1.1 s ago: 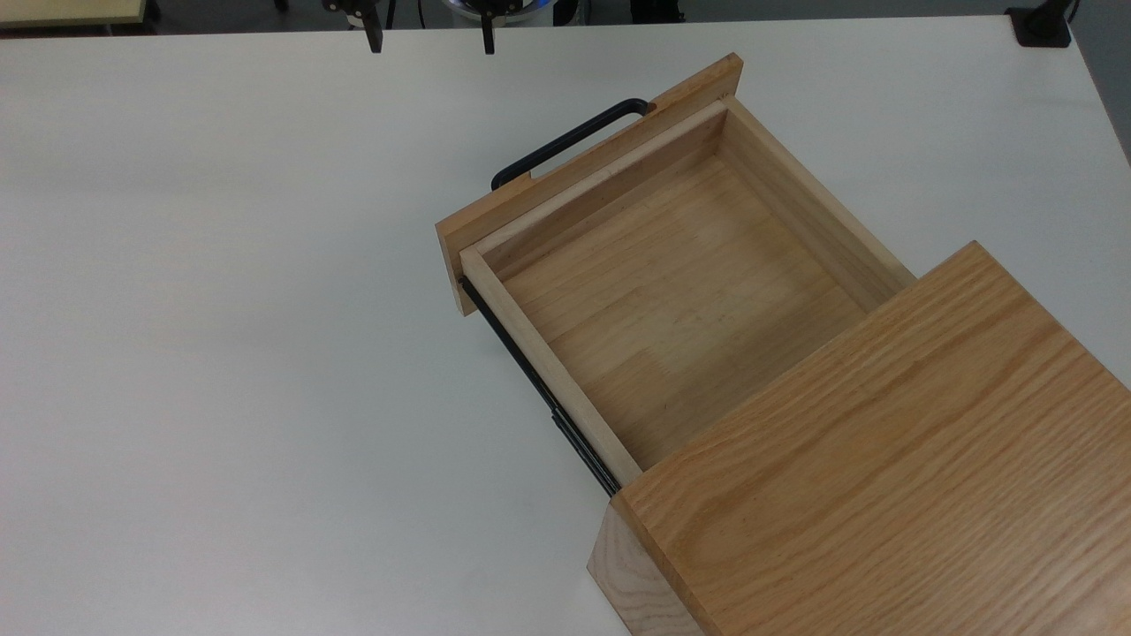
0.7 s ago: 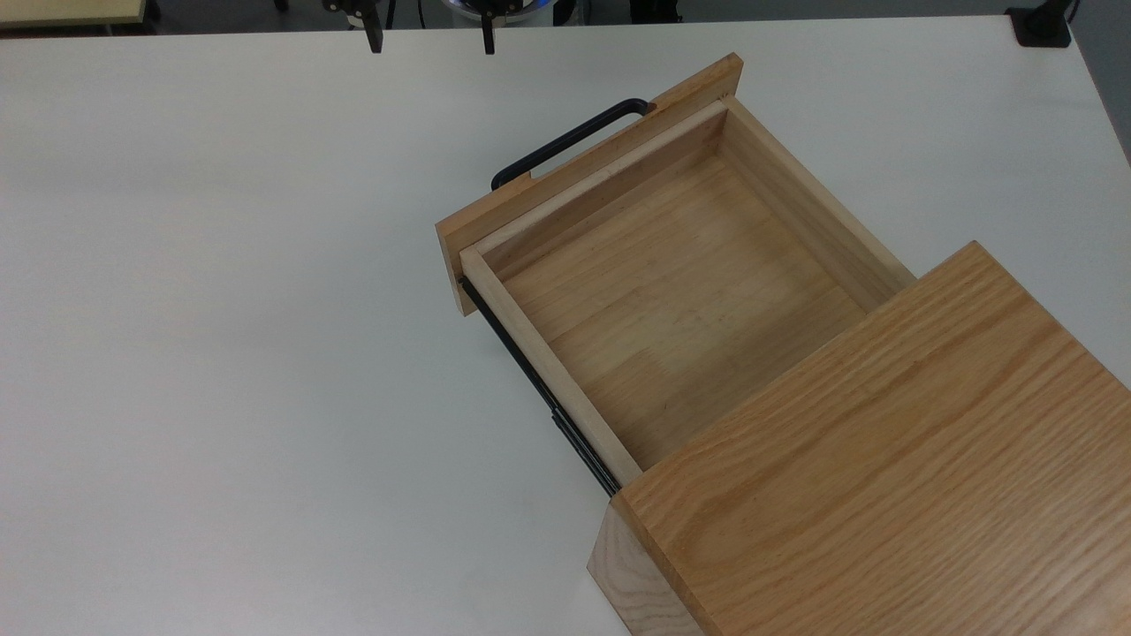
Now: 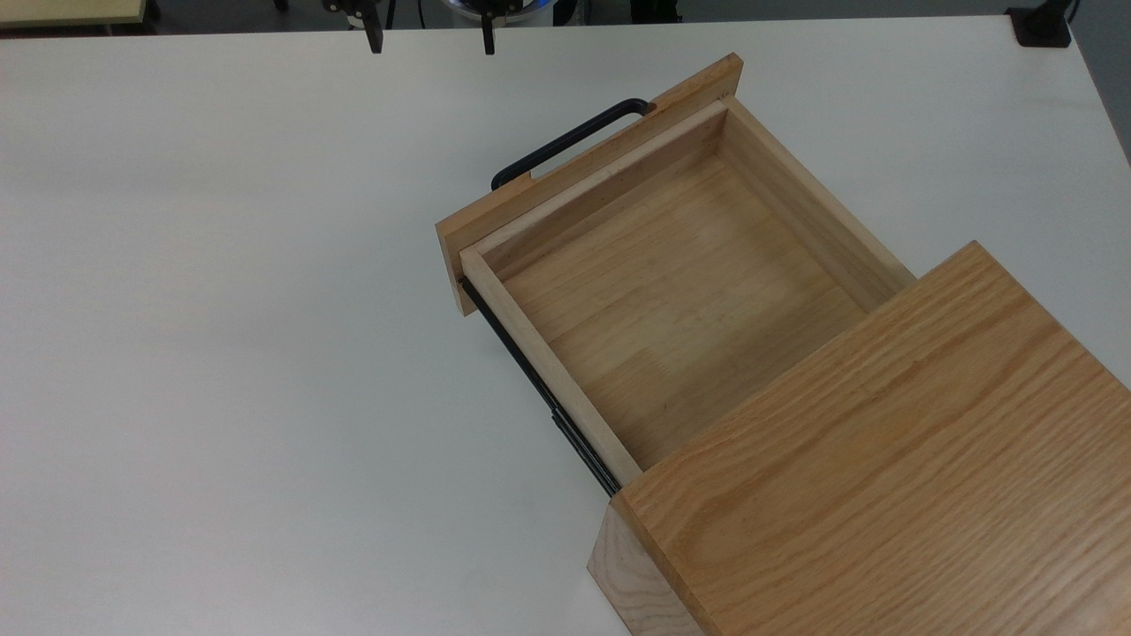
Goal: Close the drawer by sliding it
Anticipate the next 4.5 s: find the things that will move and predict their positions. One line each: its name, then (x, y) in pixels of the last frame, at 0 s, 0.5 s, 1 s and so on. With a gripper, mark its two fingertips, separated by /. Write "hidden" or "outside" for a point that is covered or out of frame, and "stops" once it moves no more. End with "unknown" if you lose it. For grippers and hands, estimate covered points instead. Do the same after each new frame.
wooden drawer with black handle: (668, 283) (668, 283) (668, 283) (682, 299) (731, 356) (804, 438) (856, 499) (874, 518) stops
gripper: (386, 50)/(487, 52) (394, 73)/(486, 53) (495, 99)/(519, 91) (555, 164)/(558, 164) (589, 231)/(589, 231) (658, 302)/(658, 302) (712, 351)/(712, 352) (733, 373)/(733, 373) (724, 373)/(725, 373) (585, 203)/(589, 204)

